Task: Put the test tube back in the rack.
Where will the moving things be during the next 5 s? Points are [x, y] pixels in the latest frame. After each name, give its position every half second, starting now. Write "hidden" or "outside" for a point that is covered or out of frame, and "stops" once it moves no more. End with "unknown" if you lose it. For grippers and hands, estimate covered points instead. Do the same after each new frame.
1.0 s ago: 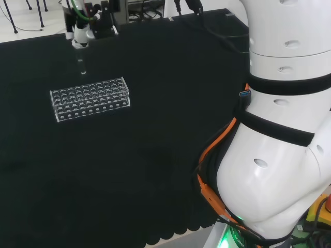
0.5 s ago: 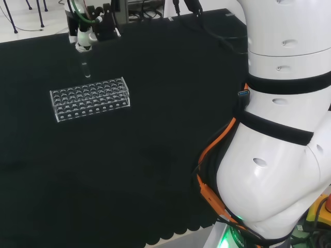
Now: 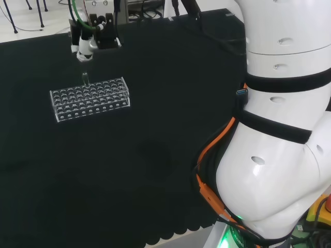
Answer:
clear glass test tube: [85, 72] [84, 80] [84, 80] [85, 83] [83, 82] [84, 83] [84, 85] [85, 88] [85, 90] [85, 91] [87, 94]
robot's hand: [84, 55] [83, 63] [83, 61] [85, 66] [82, 65] [82, 66] [84, 68] [84, 71] [82, 75] [83, 78] [85, 79]

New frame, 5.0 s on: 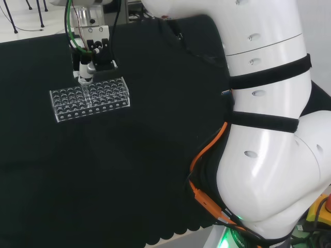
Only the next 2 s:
clear glass test tube: [87, 94] [87, 94] [87, 97] [86, 99] [84, 101]
robot's hand: [85, 79] [85, 80] [85, 82] [84, 85] [80, 90]

